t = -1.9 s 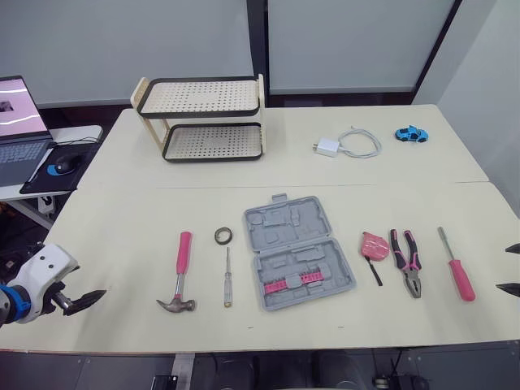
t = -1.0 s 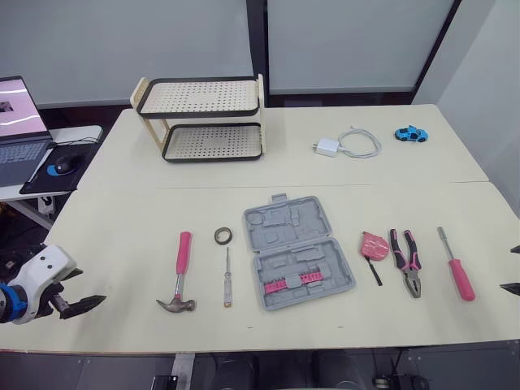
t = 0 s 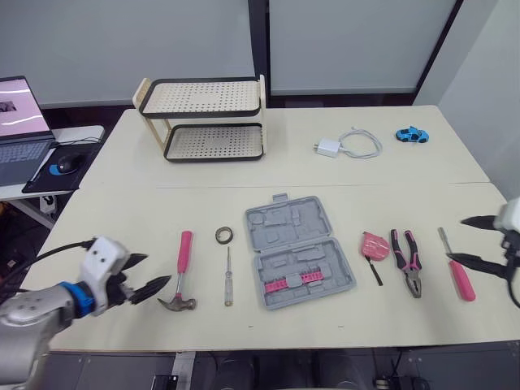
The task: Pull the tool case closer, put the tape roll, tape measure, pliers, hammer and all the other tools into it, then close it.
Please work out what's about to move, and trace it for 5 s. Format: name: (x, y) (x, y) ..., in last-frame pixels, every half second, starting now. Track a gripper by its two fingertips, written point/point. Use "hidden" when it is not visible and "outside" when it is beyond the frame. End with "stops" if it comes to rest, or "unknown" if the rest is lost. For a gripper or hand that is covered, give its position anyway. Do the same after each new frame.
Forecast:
grey tool case: (298, 253) (298, 253) (298, 253) (299, 252) (300, 252) (306, 262) (309, 276) (309, 285) (309, 294) (309, 301) (310, 304)
left gripper: (171, 276)/(149, 256) (230, 254)/(227, 252) (245, 255)/(241, 252) (253, 253)/(250, 251) (261, 251)/(258, 250) (267, 259)/(264, 257) (269, 272)/(266, 269) (268, 278)/(266, 276) (268, 285)/(265, 282) (267, 291)/(265, 288) (267, 295)/(264, 292)
right gripper: (446, 254)/(460, 222) (377, 234)/(376, 232) (349, 234)/(347, 231) (341, 236)/(340, 234) (334, 238)/(332, 236) (340, 252)/(338, 250) (346, 267)/(345, 265) (346, 277)/(346, 275) (347, 287)/(346, 285) (348, 293)/(347, 292) (348, 295)/(347, 293)

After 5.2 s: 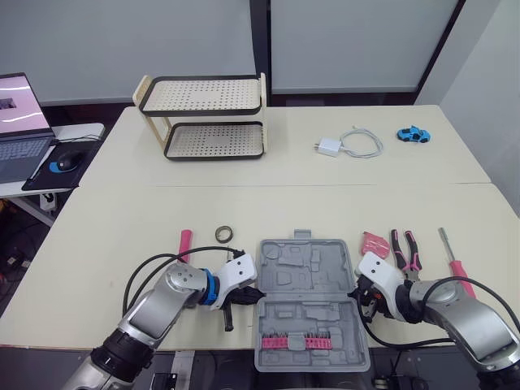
left gripper: (266, 296)/(264, 293) (267, 296)/(265, 293) (249, 289)/(247, 285) (158, 264)/(156, 260) (124, 295)/(102, 270) (148, 280)/(132, 251) (176, 265)/(167, 235) (213, 249)/(212, 232) (220, 247)/(220, 228) (222, 249)/(223, 232) (223, 245)/(223, 232)
right gripper: (348, 296)/(347, 294) (349, 297)/(349, 295) (370, 290)/(370, 288) (443, 269)/(444, 266) (509, 307)/(518, 272) (449, 287)/(459, 247) (391, 272)/(399, 228) (346, 279)/(354, 237) (329, 283)/(338, 241) (318, 275)/(329, 233) (315, 275)/(327, 234)

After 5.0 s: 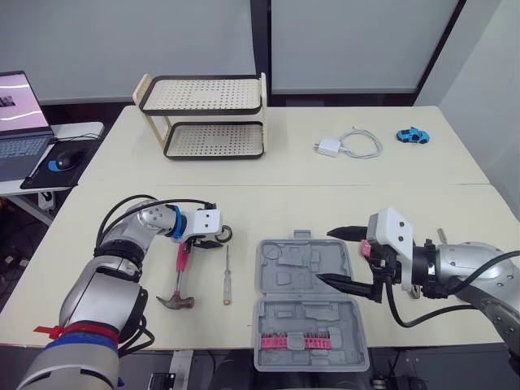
black tape roll: (223, 235) (215, 231) (231, 228) (265, 243) (272, 250) stops
left gripper: (223, 245)/(223, 232) (221, 237)/(221, 233) (237, 236)/(235, 231) (272, 250)/(271, 245) (279, 256)/(277, 251) (279, 257)/(278, 252) (283, 259)/(276, 243) (279, 254)/(275, 235) (281, 256)/(279, 244) (284, 254)/(281, 245) (279, 252)/(277, 241)
right gripper: (315, 275)/(327, 234) (315, 273)/(327, 232) (318, 280)/(331, 239) (310, 281)/(326, 244) (307, 283)/(325, 248) (308, 287)/(326, 253) (310, 287)/(328, 252) (312, 282)/(330, 247) (310, 282)/(327, 246) (308, 281)/(326, 245) (307, 275)/(326, 240)

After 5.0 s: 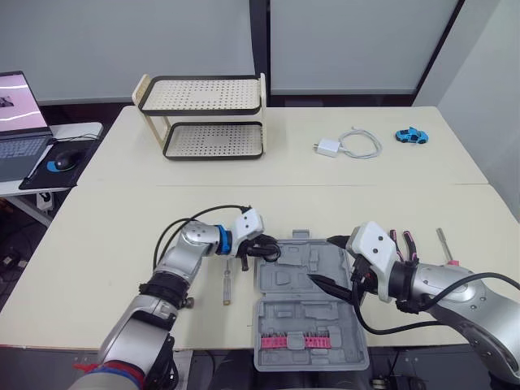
pink tape measure: hidden (375, 247) (375, 247) (375, 247) (375, 247) (375, 247) (375, 247) (374, 247) (372, 246) (373, 258) (376, 272)
left gripper: (279, 252)/(277, 241) (190, 227)/(184, 219) (120, 291)/(103, 277) (120, 299)/(100, 280) (119, 306)/(97, 282) (185, 294)/(176, 257) (244, 286)/(245, 242) (261, 287)/(265, 242) (266, 288)/(270, 242) (263, 299)/(268, 252) (257, 313)/(264, 264)
right gripper: (307, 275)/(326, 240) (364, 262)/(388, 230) (476, 299)/(502, 270) (488, 306)/(510, 275) (501, 314)/(518, 279) (416, 296)/(442, 272) (360, 275)/(388, 262) (359, 267)/(379, 260) (364, 263)/(372, 260) (372, 276)/(377, 274) (382, 292)/(384, 291)

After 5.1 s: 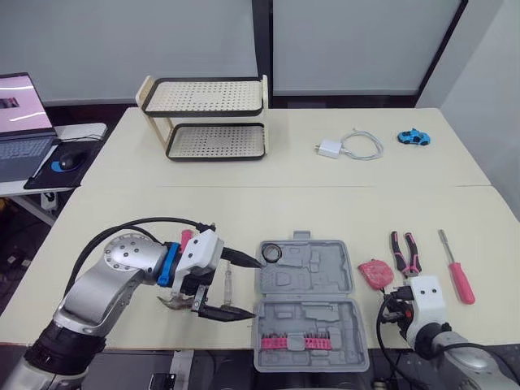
pink tape measure: (376, 275) (381, 304) (381, 310) (381, 312) (383, 317) stops
left gripper: (256, 316)/(263, 266) (255, 328)/(265, 276) (254, 331)/(266, 278) (257, 330)/(268, 276) (259, 332)/(271, 279) (259, 330)/(270, 277) (259, 329)/(269, 276) (259, 329)/(268, 276) (262, 335)/(270, 281) (265, 344)/(274, 287) (266, 341)/(275, 285)
right gripper: (383, 296)/(386, 295) (386, 329)/(389, 329) (385, 336)/(388, 336) (383, 336)/(386, 336) (394, 344)/(396, 343) (387, 346)/(393, 344) (391, 359)/(410, 343) (402, 349)/(409, 310) (403, 339)/(393, 293) (396, 342)/(381, 299) (390, 338)/(378, 302)

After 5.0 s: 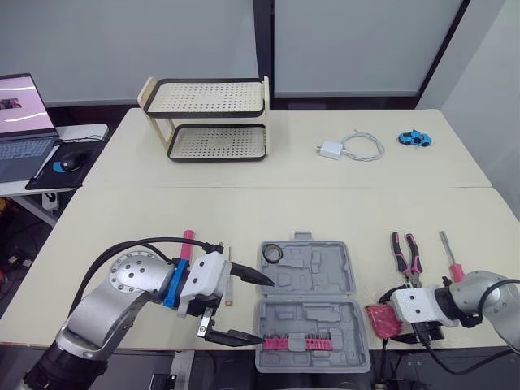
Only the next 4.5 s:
pink tape measure: (383, 321) (396, 308) (373, 274) (344, 257) (334, 256) (330, 254) stops
left gripper: (266, 341)/(275, 285) (266, 327)/(272, 274) (265, 303)/(265, 256) (266, 289)/(263, 246) (268, 288)/(264, 245) (270, 290)/(266, 246) (270, 290)/(266, 247) (270, 289)/(266, 246) (271, 285)/(267, 242) (272, 283)/(268, 241)
right gripper: (390, 338)/(378, 302) (396, 325)/(389, 293) (372, 290)/(371, 261) (345, 271)/(346, 243) (337, 269)/(338, 243) (333, 266)/(333, 241) (329, 263)/(328, 240) (327, 257)/(326, 238) (327, 251)/(329, 238) (328, 255)/(331, 243)

